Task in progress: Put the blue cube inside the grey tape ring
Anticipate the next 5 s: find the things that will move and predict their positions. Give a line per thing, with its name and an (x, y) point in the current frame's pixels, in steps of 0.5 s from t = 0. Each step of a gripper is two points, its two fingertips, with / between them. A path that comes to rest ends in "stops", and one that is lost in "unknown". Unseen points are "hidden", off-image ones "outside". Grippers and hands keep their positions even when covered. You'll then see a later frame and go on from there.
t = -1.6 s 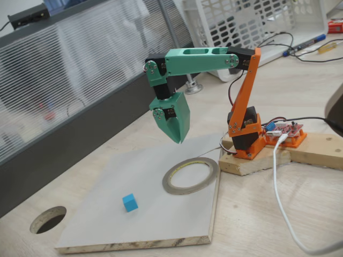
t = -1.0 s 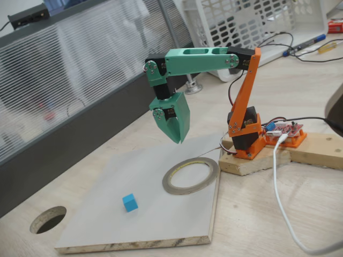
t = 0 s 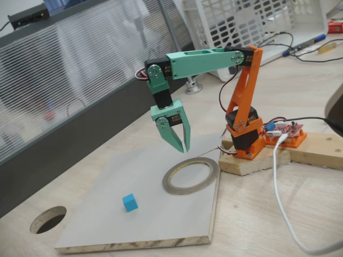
gripper: (188, 161)/(188, 159) (158, 179)/(158, 177) (133, 196)/(133, 194) (131, 195)/(132, 193) (131, 195)/(132, 193) (137, 193)/(141, 180) (150, 191)/(155, 164) (155, 196)/(159, 168) (160, 201)/(163, 172) (141, 209)/(148, 181) (143, 214)/(144, 207)

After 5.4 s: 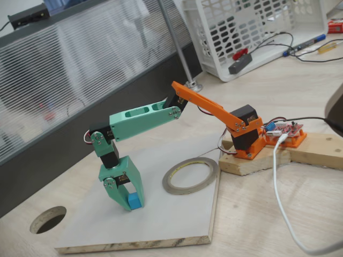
blue cube: (135, 201) (122, 178) (121, 168) (135, 147) (162, 144) (179, 149) (185, 151) stops
gripper: (141, 214)/(143, 209) (120, 190)/(122, 186) (120, 179)/(123, 175) (142, 167)/(146, 163) (171, 156)/(174, 152) (192, 159)/(194, 156) (193, 163)/(194, 159) stops

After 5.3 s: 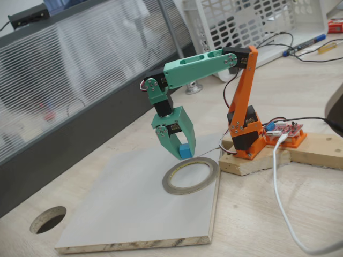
blue cube: (185, 152) (189, 158) (193, 165) (199, 167) (202, 167) stops
gripper: (193, 163)/(194, 159) (193, 163)/(194, 159) (196, 165)/(196, 159) (196, 165)/(194, 155) (205, 170)/(202, 160) (204, 171)/(207, 157) (185, 155)/(192, 144) (186, 151)/(194, 140) (191, 142)/(200, 135) (191, 141)/(192, 140) (191, 141)/(192, 141)

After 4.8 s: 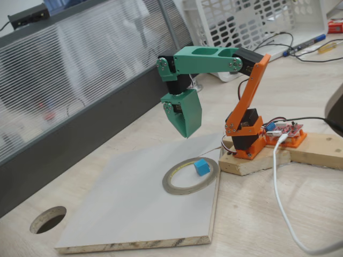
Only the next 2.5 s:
gripper: (191, 141)/(192, 141) (191, 141)/(192, 141) (193, 141)/(194, 141) (199, 140)/(200, 140) stops

